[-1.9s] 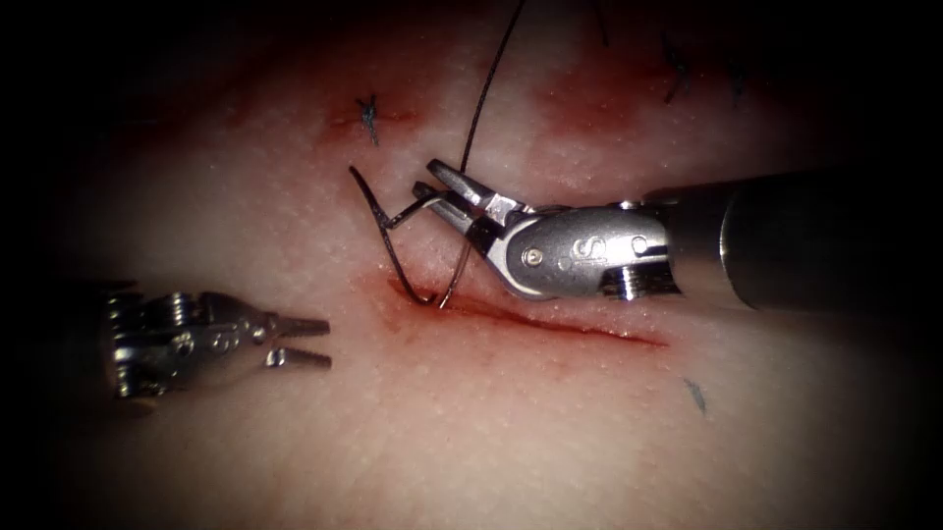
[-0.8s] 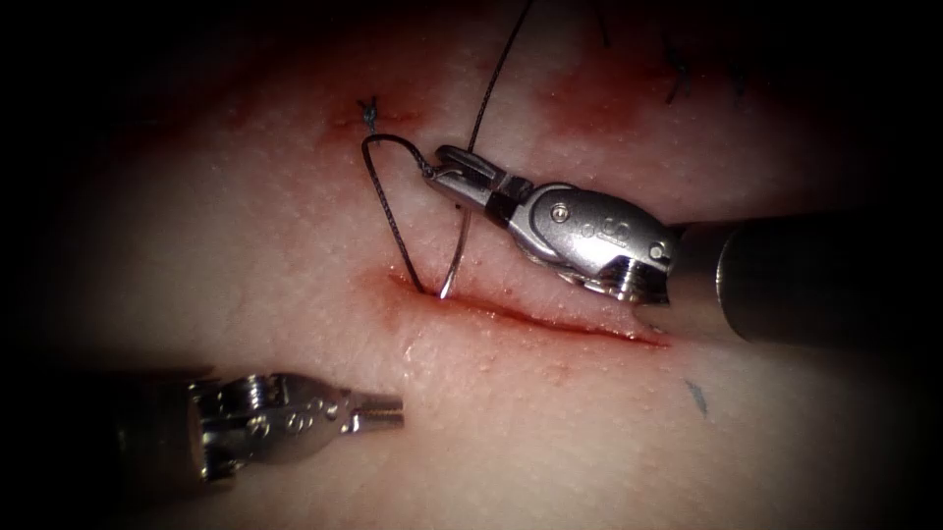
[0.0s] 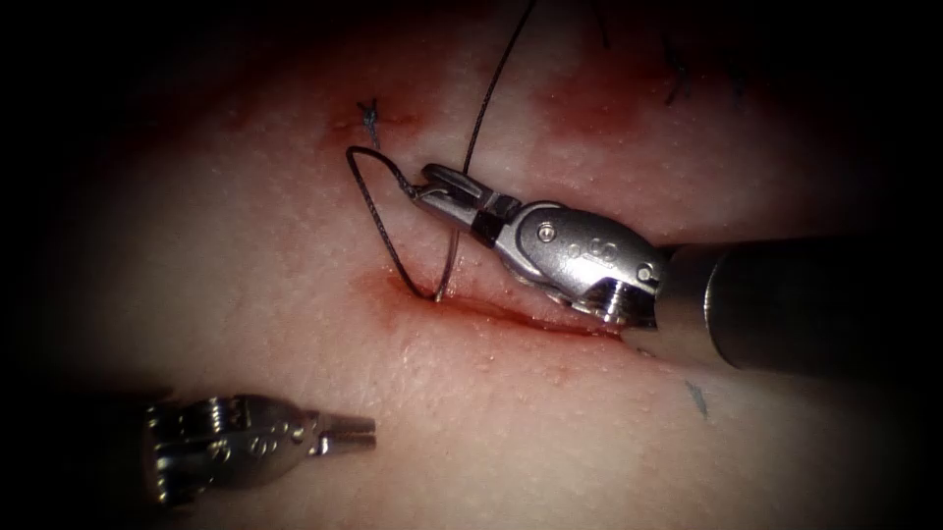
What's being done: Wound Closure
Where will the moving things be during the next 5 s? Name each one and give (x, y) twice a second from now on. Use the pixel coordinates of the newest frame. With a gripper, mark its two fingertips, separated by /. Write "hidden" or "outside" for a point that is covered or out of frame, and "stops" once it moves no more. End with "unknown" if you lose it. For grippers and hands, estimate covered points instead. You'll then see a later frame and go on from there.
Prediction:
curved suture needle: (443, 265) (433, 280) (436, 275) (436, 273) (436, 273) (431, 279) (418, 293) (405, 306) (389, 319) (407, 312) (420, 299)
left gripper: (374, 425)/(376, 443) (377, 425)/(377, 443) (387, 414)/(387, 430) (383, 422)/(384, 439) (379, 428)/(379, 446) (374, 427)/(374, 444) (368, 430)/(367, 447) (361, 433)/(359, 449) (289, 421)/(288, 436) (273, 415)/(272, 430) (273, 415)/(272, 431)
right gripper: (424, 169)/(414, 194) (411, 185)/(402, 213) (420, 177)/(408, 202) (423, 173)/(411, 196) (424, 176)/(412, 195) (418, 187)/(406, 205) (402, 202)/(391, 220) (386, 216)/(376, 236) (361, 231)/(351, 255) (386, 225)/(379, 270) (417, 194)/(396, 256)

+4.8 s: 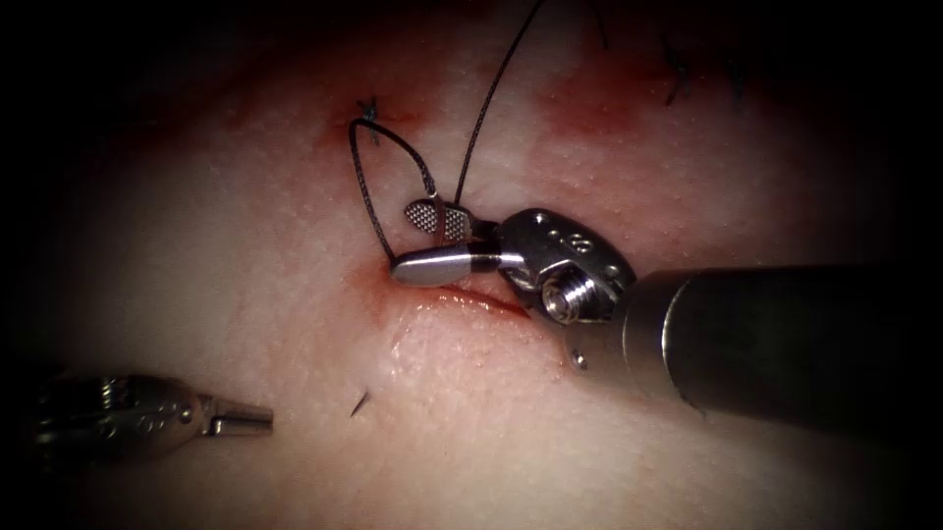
curved suture needle: (418, 305) (423, 291) (424, 287) (408, 299) (371, 350) (363, 370) (390, 337) (400, 325) (401, 324) (403, 317) (381, 336)
black suture thread: (432, 155) (433, 152) (435, 152) (426, 160) (410, 171) (412, 168) (430, 161) (436, 159) (436, 159) (438, 157) (436, 169)
left gripper: (273, 414)/(271, 430) (274, 417)/(274, 433) (276, 417)/(276, 434) (292, 420)/(292, 437) (292, 423)/(290, 439) (294, 418)/(293, 434) (318, 381)/(311, 440) (371, 363)/(360, 424) (381, 378)/(369, 415) (382, 382)/(372, 407) (369, 374)/(359, 399)
right gripper: (405, 211)/(393, 271) (435, 169)/(401, 233) (429, 169)/(417, 188) (408, 190)/(395, 206) (376, 241)/(364, 261) (377, 257)/(359, 286) (453, 226)/(436, 267) (516, 214)/(504, 256) (536, 243)/(537, 302) (537, 262)/(546, 330) (545, 272)/(556, 344)

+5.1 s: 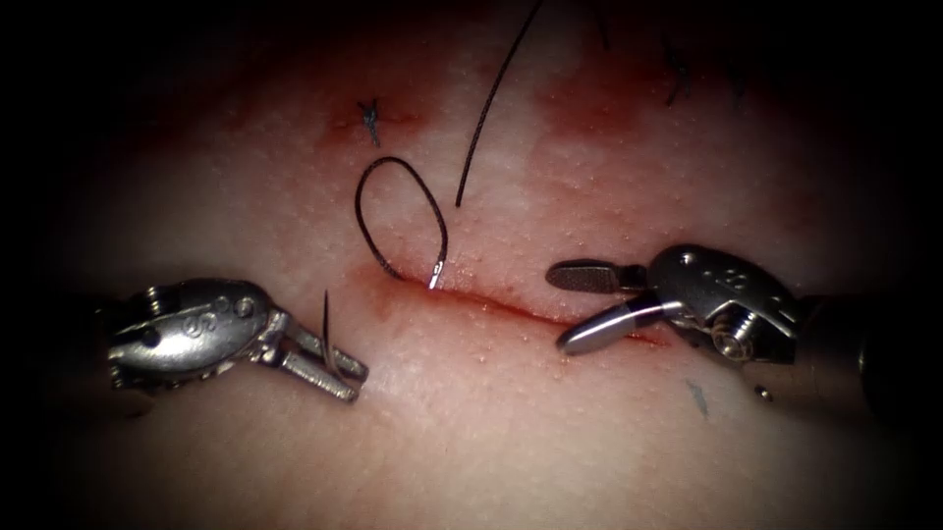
curved suture needle: (376, 342) (328, 407) (240, 455) (115, 449) (100, 427) (106, 359) (84, 319) (62, 279) (47, 241) (62, 171) (77, 128)
black suture thread: (435, 172) (446, 187) (441, 199) (398, 236) (390, 233) (371, 272) (357, 267) (343, 262) (332, 255) (332, 294) (327, 262)
left gripper: (365, 372)/(355, 397) (321, 440)/(304, 464) (253, 508)/(230, 528) outside outside (37, 384)/(32, 415) outside outside outside (43, 174)/(40, 187) (59, 124)/(56, 135)
right gripper: (547, 274)/(558, 346) (538, 294)/(543, 348) (511, 307)/(514, 370) (401, 324)/(396, 417) (349, 311)/(337, 400) (354, 446)/(351, 464) (357, 411)/(354, 455) (360, 376)/(357, 447) (354, 337)/(349, 428) (362, 498)/(359, 517) (359, 493)/(358, 528)

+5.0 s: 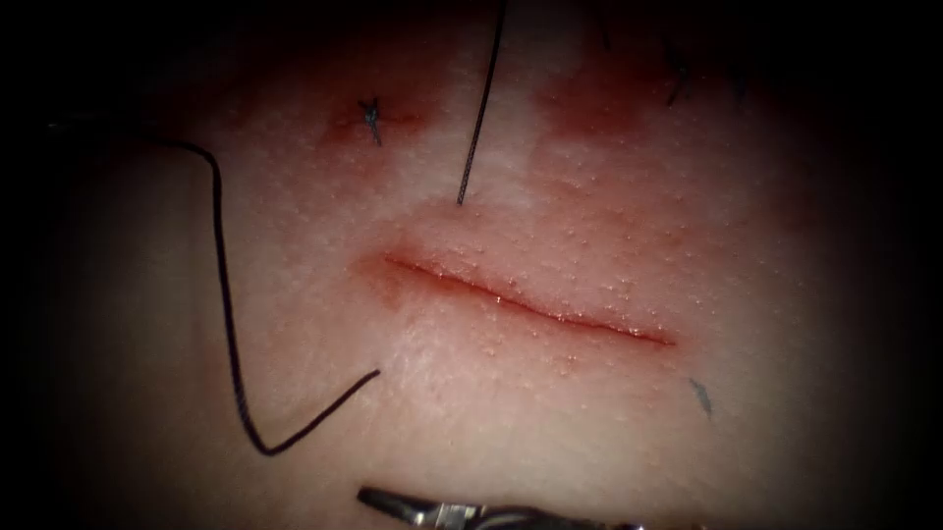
black suture thread: (327, 262) (324, 247) (333, 224) (324, 302) (317, 280) (316, 271) (314, 258) (324, 278) (359, 243) (368, 245) (383, 249)
right gripper: (359, 493)/(358, 528) (379, 347)/(368, 443) (367, 367)/(362, 384) outside (383, 478)/(382, 528) (363, 367)/(357, 427) (364, 364)/(359, 383) outside (383, 418)/(381, 490) (375, 385)/(372, 455) (377, 496)/(375, 517)

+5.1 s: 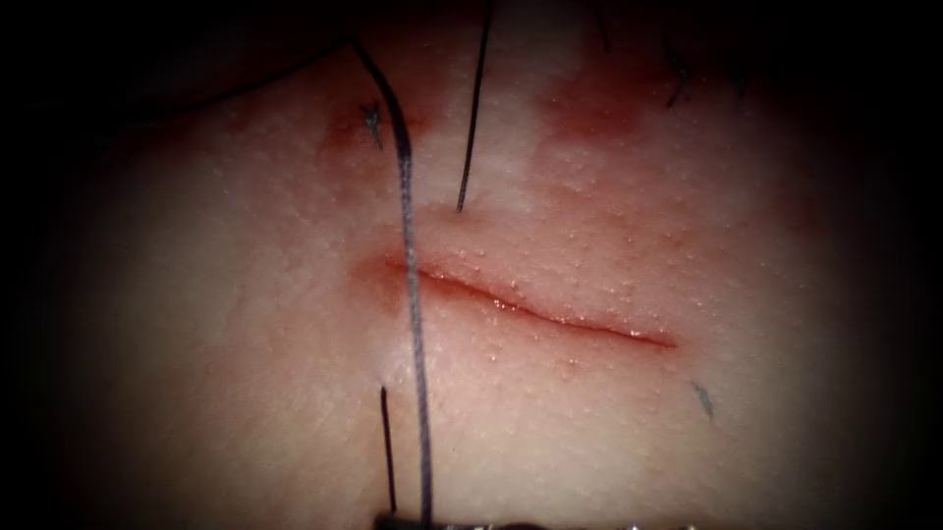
black suture thread: (386, 250) (416, 247) (445, 244) (454, 251) (435, 263) (382, 275) (351, 280) (383, 272) (368, 277) (322, 285) (311, 289)
right gripper: (377, 518)/(376, 528) (366, 449)/(368, 498) (356, 380)/(361, 466) (356, 447)/(358, 497) (358, 506)/(357, 526) outside outside outside outside (362, 433)/(371, 528) (347, 363)/(359, 458)

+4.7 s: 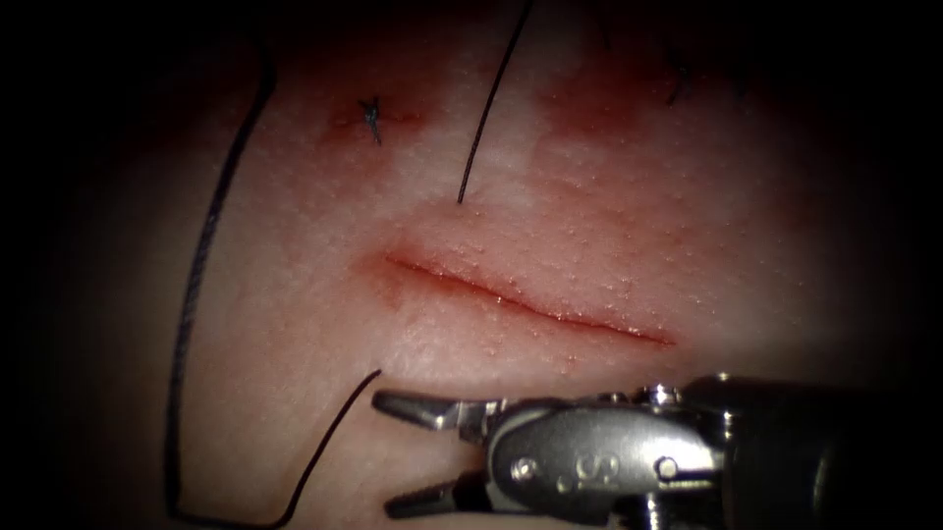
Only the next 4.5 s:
black suture thread: (309, 291) (312, 287) (365, 250) (427, 265) (370, 277) (335, 285) (392, 275) (448, 264) (409, 262) (504, 235)
right gripper: (374, 399)/(386, 508) (329, 339)/(340, 425) (407, 427)/(402, 449) outside outside (385, 423)/(399, 524) outside outside outside (399, 415)/(424, 517)

